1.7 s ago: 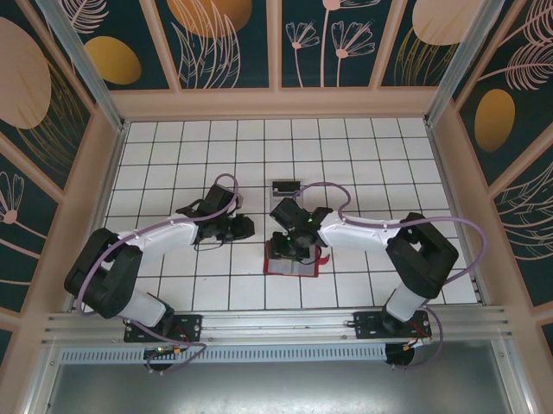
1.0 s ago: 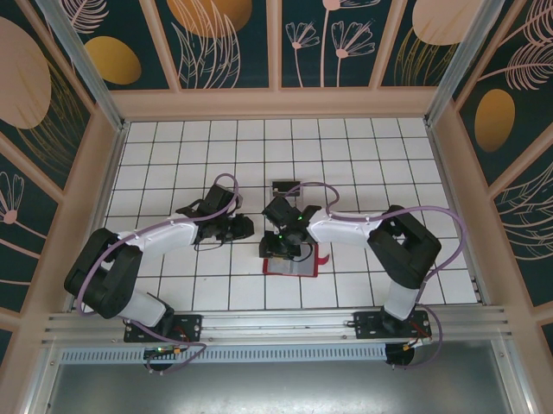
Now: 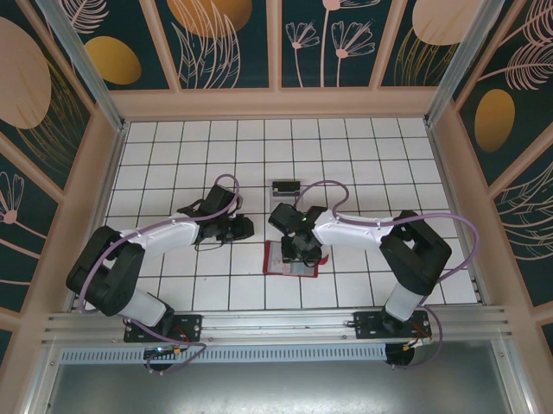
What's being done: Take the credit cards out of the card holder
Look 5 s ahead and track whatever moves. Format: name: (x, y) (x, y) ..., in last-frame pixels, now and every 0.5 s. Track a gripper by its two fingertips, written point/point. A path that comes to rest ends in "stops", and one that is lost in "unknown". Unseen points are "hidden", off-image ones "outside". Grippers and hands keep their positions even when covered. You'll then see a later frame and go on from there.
robot's left gripper: (246, 233)/(252, 232) (247, 234)/(253, 232) (252, 231)/(258, 230) (267, 239)/(273, 238) (272, 249)/(278, 249) (271, 251)/(277, 251) stops
robot's right gripper: (290, 259)/(302, 259) (299, 258)/(310, 257) (310, 257)/(322, 256) (298, 251)/(308, 254) (293, 250)/(301, 253) stops

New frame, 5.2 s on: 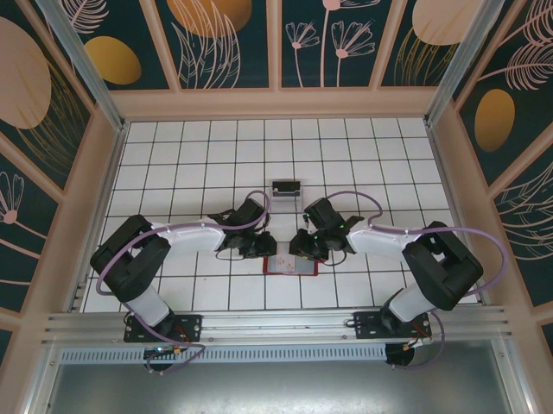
white floral credit card: (285, 258) (285, 258) (285, 258) (285, 258) (287, 258) (291, 257) (298, 255) (303, 247) (306, 224) (304, 208) (298, 198)
robot's left gripper: (269, 253)/(274, 252) (269, 253)/(274, 253) (269, 253)/(274, 253) (269, 253)/(274, 253) (269, 253)/(275, 253) (269, 253)/(275, 253) (269, 253)/(275, 252) (268, 252)/(273, 252) (264, 251)/(270, 251) (262, 246)/(268, 246) (255, 249)/(261, 249)
robot's right gripper: (291, 252)/(297, 254) (292, 255)/(297, 257) (291, 256)/(295, 257) (292, 256)/(294, 256) (295, 254)/(296, 255) (299, 254)/(299, 254) (303, 252)/(304, 252) (306, 245)/(306, 245) (310, 224)/(311, 224) (311, 207)/(312, 207) (305, 201)/(305, 200)

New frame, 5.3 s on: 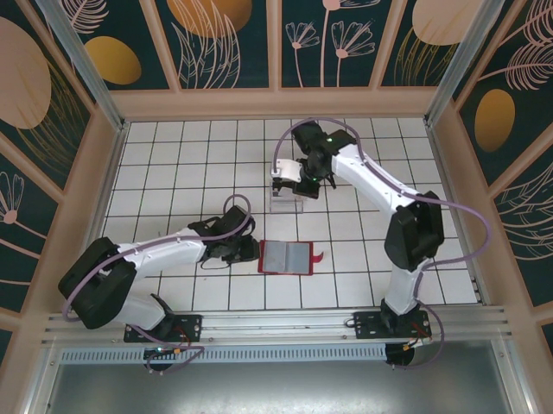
robot's left gripper: (249, 255)/(256, 254) (246, 257)/(253, 256) (246, 257)/(253, 256) (245, 256)/(252, 255) (245, 255)/(252, 254) (245, 255)/(252, 253) (245, 254)/(252, 253) (250, 245)/(256, 244) (246, 234)/(252, 232) (237, 228)/(243, 226) (226, 229)/(232, 227)
robot's right gripper: (297, 191)/(297, 191) (291, 185)/(291, 185) (288, 192)/(288, 191) (288, 199)/(288, 199) (287, 200)/(286, 194) (289, 193)/(289, 185) (290, 185)/(292, 177) (289, 191)/(296, 187) (289, 210)/(295, 211) (275, 232)/(281, 233) (265, 252)/(271, 253)

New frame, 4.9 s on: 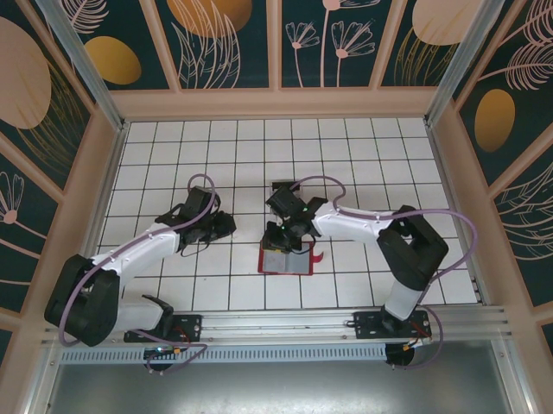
red card holder: (286, 258) (286, 258) (286, 258) (286, 258) (289, 258) (293, 257) (295, 257) stops
white floral credit card: (275, 257) (275, 257) (275, 257) (275, 257) (278, 257) (283, 257) (284, 257) stops
robot's left gripper: (226, 228)/(232, 226) (225, 230)/(231, 228) (228, 232)/(234, 230) (232, 234)/(238, 232) stops
robot's right gripper: (266, 248)/(272, 250) (264, 256)/(270, 257) (264, 256)/(270, 257) (273, 258)/(279, 259) (281, 258)/(291, 260) (284, 253)/(297, 254) (283, 253)/(297, 253) (263, 253)/(274, 254) (267, 257)/(278, 259) (275, 258)/(287, 259) (287, 257)/(299, 257)

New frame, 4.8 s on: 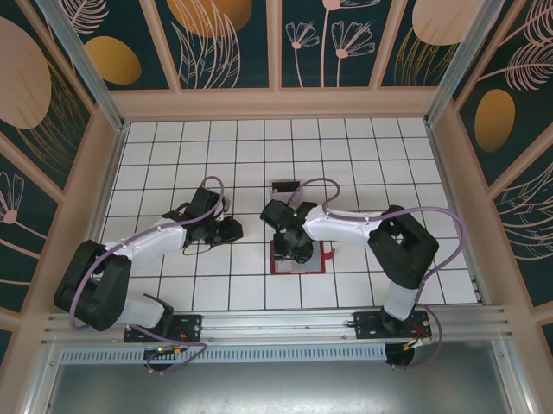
robot's left gripper: (236, 236)/(241, 234) (236, 236)/(241, 234) (236, 238)/(241, 236) (241, 233)/(247, 232) (259, 237)/(264, 237) (274, 248)/(279, 248) stops
robot's right gripper: (282, 258)/(294, 258) (289, 257)/(301, 256) (298, 256)/(311, 253) (308, 257)/(322, 254) (319, 256)/(332, 257) (299, 247)/(308, 250) (295, 251)/(302, 253) (296, 256)/(302, 258) (297, 256)/(302, 257) (300, 253)/(304, 255) (291, 250)/(297, 252)

